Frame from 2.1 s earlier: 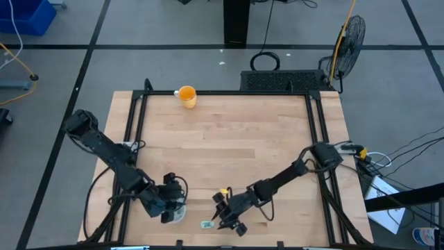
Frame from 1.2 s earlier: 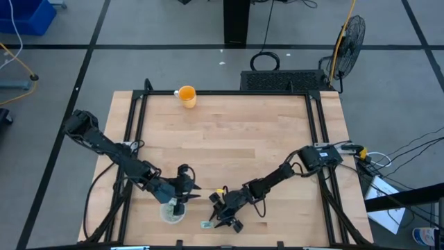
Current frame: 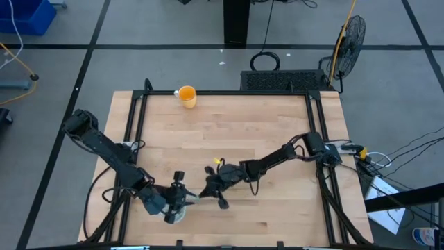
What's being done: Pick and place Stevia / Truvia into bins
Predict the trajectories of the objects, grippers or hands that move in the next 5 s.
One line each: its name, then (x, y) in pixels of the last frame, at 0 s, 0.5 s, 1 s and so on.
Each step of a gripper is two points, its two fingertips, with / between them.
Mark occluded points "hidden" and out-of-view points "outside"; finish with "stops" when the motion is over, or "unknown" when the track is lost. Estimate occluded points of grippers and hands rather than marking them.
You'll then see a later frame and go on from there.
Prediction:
green sweetener packet: (194, 198) (194, 192) (194, 189) (194, 187) (195, 187) (194, 187) hidden hidden hidden (173, 209) (173, 209)
robot's left gripper: (196, 196)/(195, 203) (196, 183)/(194, 194) (197, 185)/(196, 194) (198, 185)/(197, 190) (199, 184)/(198, 187) (198, 184)/(198, 186) (190, 202)/(189, 204) (174, 211)/(173, 214) (182, 202)/(181, 210) (191, 160)/(191, 169) (159, 132)/(160, 140)
robot's right gripper: (199, 198)/(199, 197) (199, 192)/(199, 192) (198, 188)/(198, 188) (198, 186)/(198, 186) (198, 186)/(198, 186) (199, 189)/(197, 184) (200, 188)/(198, 183) (200, 188)/(199, 183) (203, 187)/(202, 182) (219, 162)/(218, 156) (260, 158)/(258, 153)

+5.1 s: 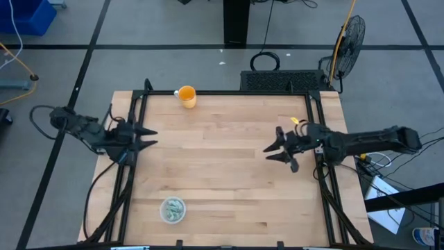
robot's left gripper: (159, 133)/(159, 141) (175, 142)/(175, 150) (177, 137)/(178, 145) (169, 134)/(170, 141) (169, 136)/(169, 143) (173, 141)/(174, 148) stops
robot's right gripper: (265, 157)/(263, 151) (272, 157)/(269, 152) (275, 162)/(272, 157) (279, 161)/(276, 156) (277, 152)/(275, 147) stops

